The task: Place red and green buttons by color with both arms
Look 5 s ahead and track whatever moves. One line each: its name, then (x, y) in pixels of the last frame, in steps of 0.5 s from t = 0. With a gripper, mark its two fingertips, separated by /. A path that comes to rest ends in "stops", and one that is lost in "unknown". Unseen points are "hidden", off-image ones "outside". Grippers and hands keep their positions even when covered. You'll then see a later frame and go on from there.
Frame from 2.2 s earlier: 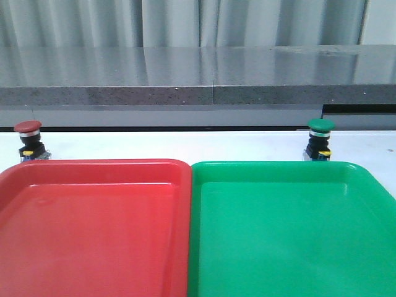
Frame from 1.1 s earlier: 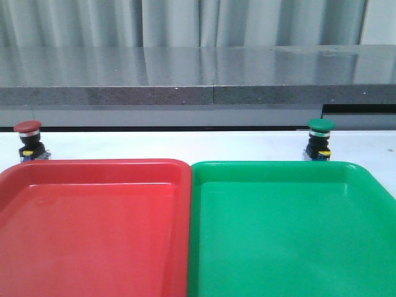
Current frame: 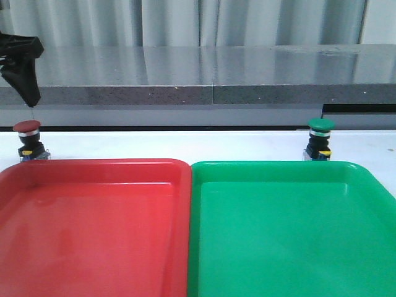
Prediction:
red push button: (32, 143) (33, 138) (34, 133) (37, 139) (43, 161) (56, 200) stops
robot's left gripper: (24, 141)/(60, 136) (43, 163)/(76, 159) (51, 164)/(70, 161) (58, 112)/(78, 109) (73, 189)/(96, 189) (82, 218)/(106, 219) (76, 196)/(112, 197) (45, 98)/(49, 97) outside outside outside

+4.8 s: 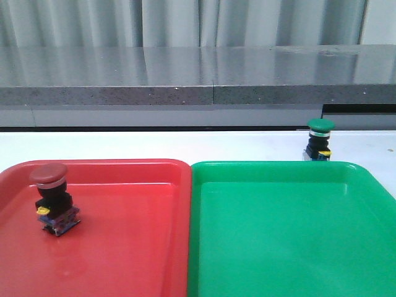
green push button: (319, 142) (319, 142) (319, 142) (319, 142) (319, 142) (319, 142) (320, 142) (325, 122) (335, 72) (291, 138) (273, 197)
robot's right gripper: outside outside outside outside outside (348, 87)/(394, 89) (303, 122)/(343, 126) (308, 137)/(331, 139) (319, 65)/(343, 69) (279, 124)/(307, 127) (254, 194)/(283, 193)

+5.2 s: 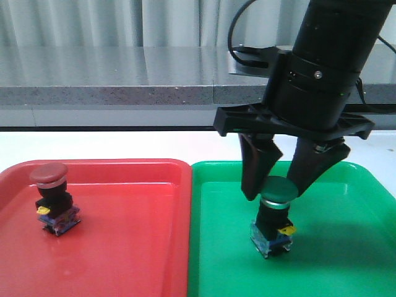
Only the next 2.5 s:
robot's right gripper: (250, 197)/(286, 196) (244, 137)/(298, 140) outside outside stops

